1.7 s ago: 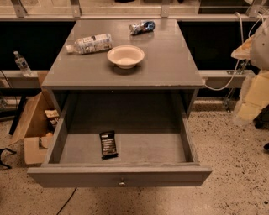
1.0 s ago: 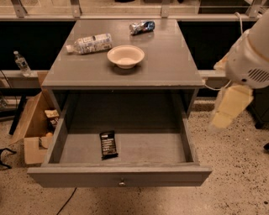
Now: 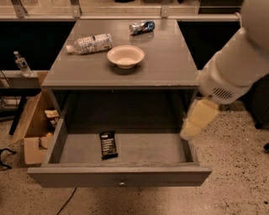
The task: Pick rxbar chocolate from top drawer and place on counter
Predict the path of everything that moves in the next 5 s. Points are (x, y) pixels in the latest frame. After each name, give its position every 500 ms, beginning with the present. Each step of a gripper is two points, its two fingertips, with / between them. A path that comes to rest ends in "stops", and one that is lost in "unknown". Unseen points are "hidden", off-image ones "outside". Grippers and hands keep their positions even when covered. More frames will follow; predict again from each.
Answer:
robot gripper with yellow fingers: (185, 137)/(198, 81) (155, 138)/(171, 93) (143, 139)/(160, 98) (135, 136)/(155, 99) (119, 131)/(142, 100) (111, 131)/(135, 102) (104, 131)/(128, 103) (105, 140)/(126, 114) (104, 147)/(122, 123) (99, 152)/(118, 132) (97, 155)/(116, 136)

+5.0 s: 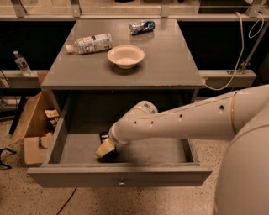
black RXBAR chocolate bar: (109, 145) (109, 145) (111, 143) (114, 140) (116, 136) (116, 128) (119, 125) (123, 124) (134, 119) (142, 115) (154, 103)
robot gripper with yellow fingers: (97, 155)/(116, 136) (96, 156)/(115, 139) (99, 152)/(116, 138) (103, 145)/(118, 134) (108, 138)/(119, 131) (107, 129)/(118, 122) (111, 126)/(121, 116) (115, 125)/(124, 113) (125, 120)/(134, 107) (133, 116)/(142, 104) (145, 105)/(155, 91)

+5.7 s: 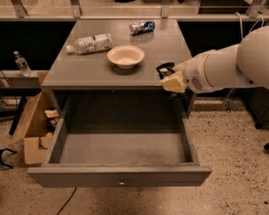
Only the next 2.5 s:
black RXBAR chocolate bar: (171, 81) (173, 76) (175, 64) (174, 57) (169, 63) (163, 69)
robot gripper with yellow fingers: (162, 84)/(174, 69) (163, 78)/(174, 64) (165, 66)/(175, 54) (165, 57)/(176, 45) (160, 61)/(175, 45) (156, 65)/(174, 45)

